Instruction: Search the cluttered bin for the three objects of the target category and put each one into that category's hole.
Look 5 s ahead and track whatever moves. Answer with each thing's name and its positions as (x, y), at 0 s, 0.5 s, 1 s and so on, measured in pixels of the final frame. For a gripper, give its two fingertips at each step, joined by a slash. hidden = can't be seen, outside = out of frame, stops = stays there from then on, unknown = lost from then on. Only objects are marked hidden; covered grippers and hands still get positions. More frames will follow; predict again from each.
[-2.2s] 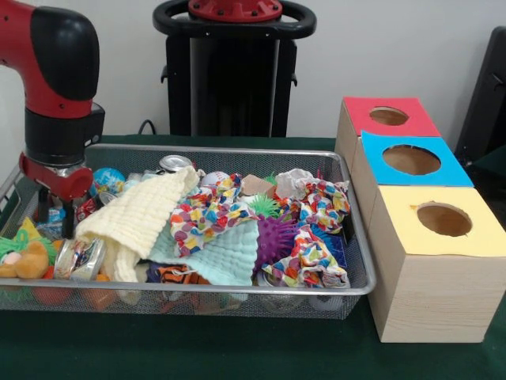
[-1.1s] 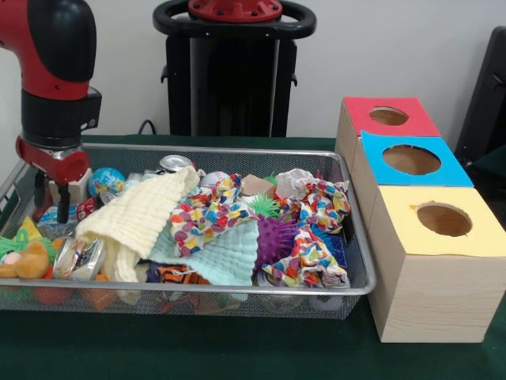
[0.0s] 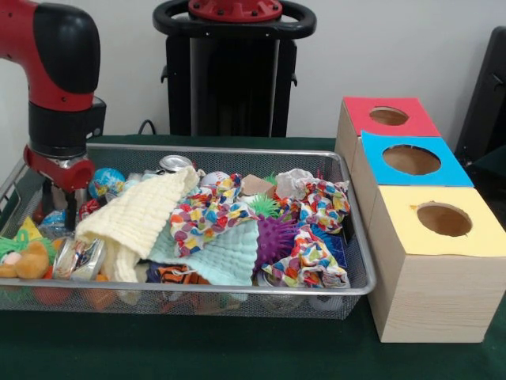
crushed plastic bottle with blue label: (57, 226) (52, 234) (49, 239) (49, 240) (53, 238) (58, 235) stops
brown plush bear: (25, 262) (30, 262) (34, 262) (36, 262) (39, 263) stops
crushed silver can: (80, 260) (85, 260) (91, 260) stops
gripper: (65, 223)/(47, 212) (52, 235)/(34, 224) (41, 238)/(34, 235) (36, 239)/(36, 239) (41, 234)/(41, 234) (72, 205)/(72, 205) (76, 190)/(76, 190) (78, 191)/(67, 186) (85, 197)/(63, 187) (78, 206)/(58, 197) (80, 219)/(60, 211)

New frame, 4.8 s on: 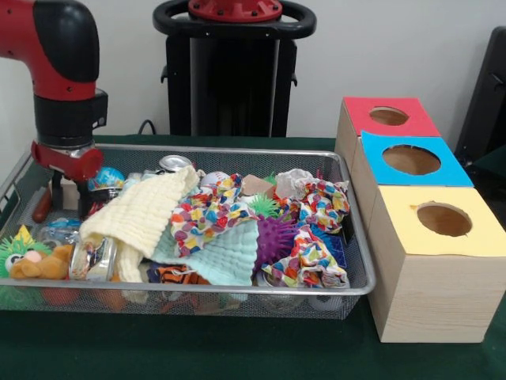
crushed plastic bottle with blue label: (59, 234) (58, 237) (51, 238) (40, 238) (33, 238) (28, 239) (23, 239) stops
gripper: (77, 214)/(58, 206) (79, 223)/(59, 216) (77, 227)/(57, 220) (77, 237)/(56, 230) (71, 237)/(49, 230) (63, 238)/(42, 231) (55, 234)/(33, 228) (47, 231)/(43, 230) (45, 231)/(45, 231) (59, 235)/(40, 230) (79, 229)/(54, 221)

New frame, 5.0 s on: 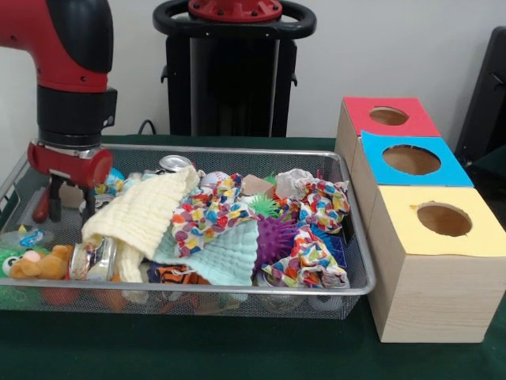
crushed plastic bottle with blue label: (24, 240) (24, 241) (24, 241) (24, 241) (24, 241) (24, 239) (29, 229) (47, 229) (51, 230) stops
gripper: (79, 229)/(54, 221) (77, 216)/(52, 206) (59, 208)/(35, 197) (44, 208)/(22, 197) (37, 210)/(15, 198) (17, 227)/outside (4, 237)/outside (11, 246)/outside (21, 252)/outside (19, 253)/outside (29, 234)/(6, 223)

